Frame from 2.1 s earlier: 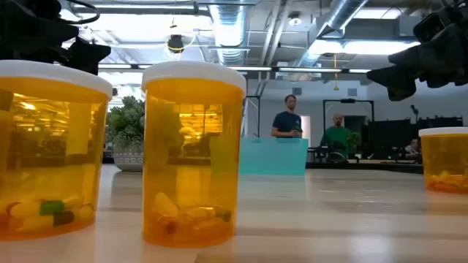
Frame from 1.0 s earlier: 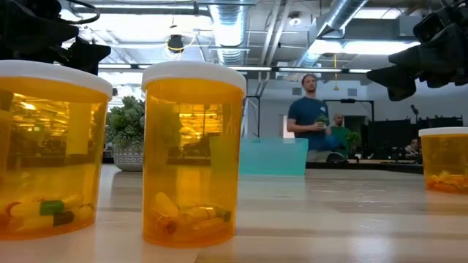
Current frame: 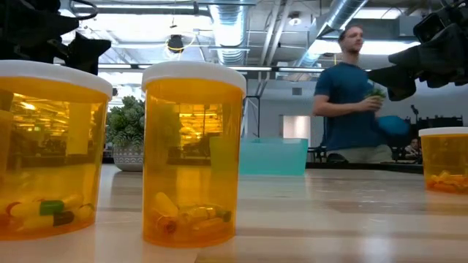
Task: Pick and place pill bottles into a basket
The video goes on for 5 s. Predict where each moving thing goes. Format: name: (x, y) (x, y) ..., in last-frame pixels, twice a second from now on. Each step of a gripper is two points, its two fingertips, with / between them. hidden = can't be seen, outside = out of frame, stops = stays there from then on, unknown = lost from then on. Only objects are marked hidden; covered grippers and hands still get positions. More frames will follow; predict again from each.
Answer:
amber pill bottle with white cap: hidden hidden hidden hidden hidden (8, 157) (23, 159) (30, 160) (33, 161) (37, 162) (37, 163)
robot's left gripper: (111, 44)/(81, 26) (118, 62)/(98, 45) (102, 81)/(75, 67) (52, 99)/(7, 71) (6, 116)/outside outside (20, 128)/outside (49, 113)/(52, 74) (13, 156)/(35, 126) (8, 174)/(38, 145) outside/(19, 171)

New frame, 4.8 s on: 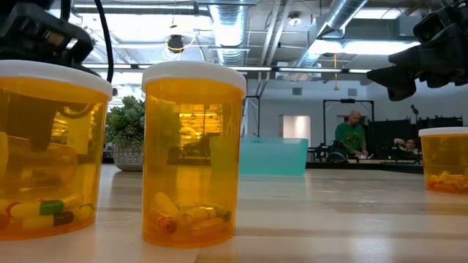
amber pill bottle with white cap: (37, 163) (37, 164) (41, 162) (91, 143) hidden (238, 68) (263, 81) (260, 93) (236, 125) (246, 128) (252, 130)
robot's left gripper: (3, 182)/(32, 155) (16, 188)/(33, 165) (54, 182)/(61, 172) (127, 140)/(134, 128) (190, 99)/(198, 90) (238, 80)/(247, 66) (267, 95)/(275, 82) (261, 102)/(269, 89) (238, 127)/(247, 122) (255, 127)/(264, 124) (255, 124)/(266, 124)

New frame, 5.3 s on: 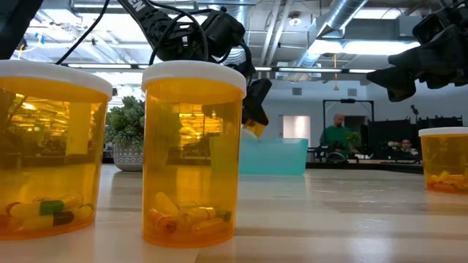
amber pill bottle with white cap: (252, 129) (247, 152) stops
robot's left gripper: (254, 125)/(265, 124) (254, 124)/(268, 124) (249, 68)/(261, 65) (192, 15)/(195, 6) (73, 4)/outside outside outside outside outside outside (82, 70)/(63, 70)

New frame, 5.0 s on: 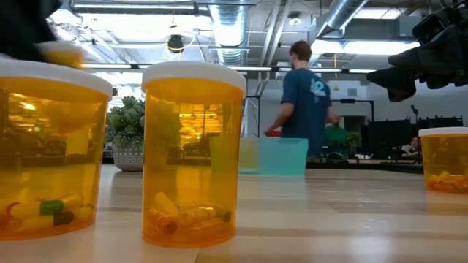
amber pill bottle with white cap: (63, 85) (182, 44) hidden (245, 89) (239, 101) (233, 104) (235, 116) (240, 132) (241, 145) (242, 151) (242, 151)
robot's left gripper: (82, 70)/(63, 70) (179, 30)/(191, 38) (198, 57)/(211, 67) (245, 67)/(258, 70) (234, 104)/(245, 104) (228, 100)/(238, 99) (230, 113)/(240, 111) (236, 127)/(246, 128) (233, 129)/(245, 128) (232, 130)/(243, 130) (243, 79)/(251, 78)

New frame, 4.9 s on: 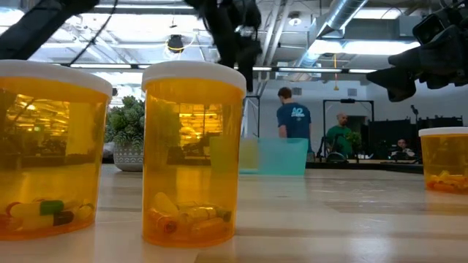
amber pill bottle with green capsule: (47, 149) (47, 149) (47, 149) (47, 149) (47, 149) (47, 149) (44, 148) (75, 149) (80, 149) (68, 84) (114, 73)
robot's left gripper: (241, 92)/(250, 91) outside outside outside outside (56, 151)/outside (55, 205)/outside (99, 177)/outside (145, 148)/(66, 117) (118, 115)/(60, 84) outside

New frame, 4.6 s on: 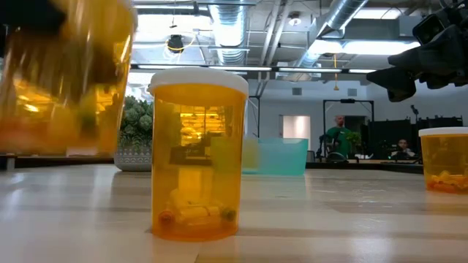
amber pill bottle with green capsule: (64, 67) (127, 75) (190, 83) (239, 95) (234, 123) (231, 141) (230, 149) stops
robot's left gripper: (121, 74)/(69, 32) (214, 5)/outside (255, 48)/(265, 42) (243, 100)/(252, 96) (243, 134)/(253, 132) (234, 139)/(245, 138) (234, 139)/(247, 138) (247, 102)/(259, 97) outside (64, 8)/outside (125, 140)/(51, 142)

